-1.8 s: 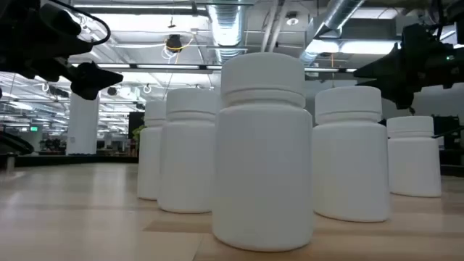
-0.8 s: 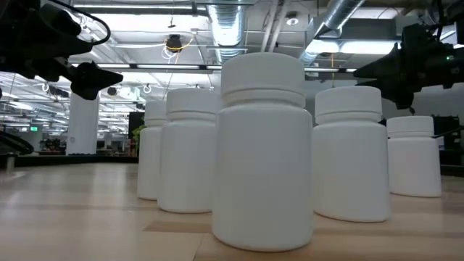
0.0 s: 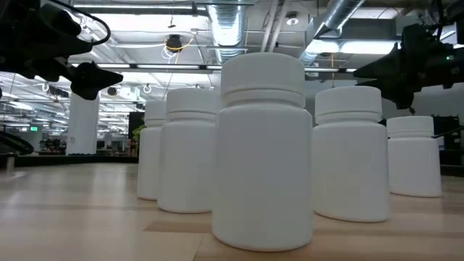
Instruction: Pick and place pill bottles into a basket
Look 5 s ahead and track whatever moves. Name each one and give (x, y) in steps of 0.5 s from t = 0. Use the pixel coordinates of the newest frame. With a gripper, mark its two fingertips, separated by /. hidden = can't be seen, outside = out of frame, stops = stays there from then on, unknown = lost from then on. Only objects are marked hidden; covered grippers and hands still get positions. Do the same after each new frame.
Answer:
robot's left gripper: (122, 78)/(92, 52) (122, 78)/(92, 52) (123, 63)/(92, 28) (119, 36)/(76, 9) (120, 41)/(79, 13) (120, 46)/(79, 19) (121, 48)/(82, 21) (121, 48)/(83, 21) stops
robot's right gripper: (353, 74)/(355, 86) (353, 74)/(355, 86) (353, 74)/(355, 86) (353, 61)/(354, 77) (374, 68)/(363, 88) (424, 72)/(394, 94) outside/(421, 126) (454, 122)/(412, 135) (460, 128)/(412, 139) (455, 126)/(404, 135) (447, 120)/(396, 130)

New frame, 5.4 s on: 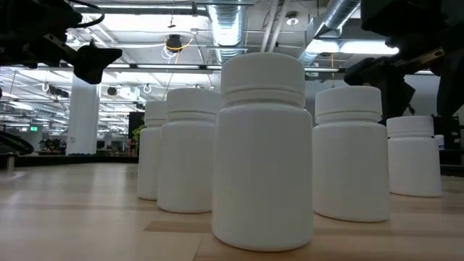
white pill bottle: (414, 156) (414, 156) (414, 156) (412, 156) (410, 154) (396, 131) (356, 109) (315, 99) hidden hidden hidden
robot's right gripper: (441, 114)/(390, 125) (443, 128)/(391, 137) (439, 125)/(387, 135) (429, 126)/(393, 133) (419, 126)/(388, 132) (395, 103)/(372, 112) (381, 85)/(360, 94) (308, 67)/(300, 73) (284, 71)/(281, 75) (275, 88)/(273, 91) (263, 122)/(261, 124)

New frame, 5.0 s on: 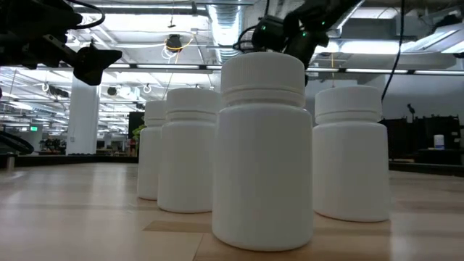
robot's left gripper: (121, 54)/(82, 22) (121, 54)/(82, 22) (121, 53)/(83, 22) (121, 53)/(83, 22) (121, 53)/(83, 22) (122, 55)/(87, 22) (102, 51)/(36, 19) (113, 65)/(65, 39) stops
robot's right gripper: (263, 122)/(261, 124) (262, 139)/(260, 139) (263, 139)/(260, 140) (255, 129)/(252, 130) (276, 72)/(276, 79) (338, 60)/(323, 73) (372, 73)/(349, 86) (377, 70)/(354, 84) (380, 69)/(355, 83) (388, 63)/(360, 81) (366, 65)/(345, 81)

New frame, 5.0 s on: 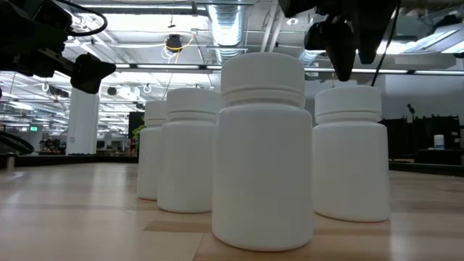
robot's right gripper: (366, 65)/(345, 81) (398, 80)/(377, 95) (391, 112)/(368, 123) (378, 109)/(350, 120) (368, 121)/(340, 128) (357, 126)/(330, 132) (354, 128)/(329, 133) (348, 129)/(333, 132) (347, 113)/(334, 119) (315, 61)/(306, 70) (305, 66)/(298, 71)

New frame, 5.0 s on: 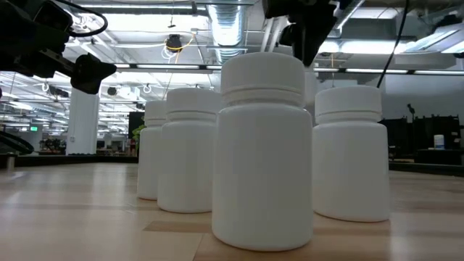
robot's right gripper: (305, 66)/(298, 71) (296, 83)/(291, 85) (292, 102)/(289, 104) (295, 123)/(292, 123) (294, 134)/(291, 134) (294, 135)/(292, 134) (297, 127)/(295, 127) (314, 75)/(312, 79) (388, 16)/(370, 36) (439, 75)/(391, 96) (417, 122)/(377, 139)

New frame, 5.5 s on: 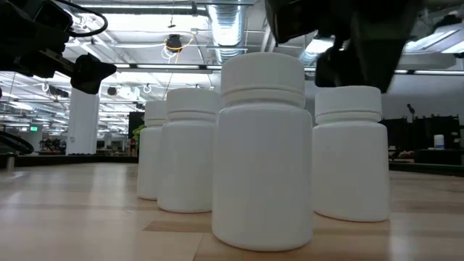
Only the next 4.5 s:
robot's right gripper: (379, 92)/(360, 121) (435, 59)/(363, 93) (405, 76)/(341, 95) (397, 68)/(333, 90) (387, 35)/(322, 66) (385, 61)/(319, 86) (388, 61)/(321, 86) (384, 83)/(318, 103) (385, 84)/(317, 103) (394, 82)/(321, 102)

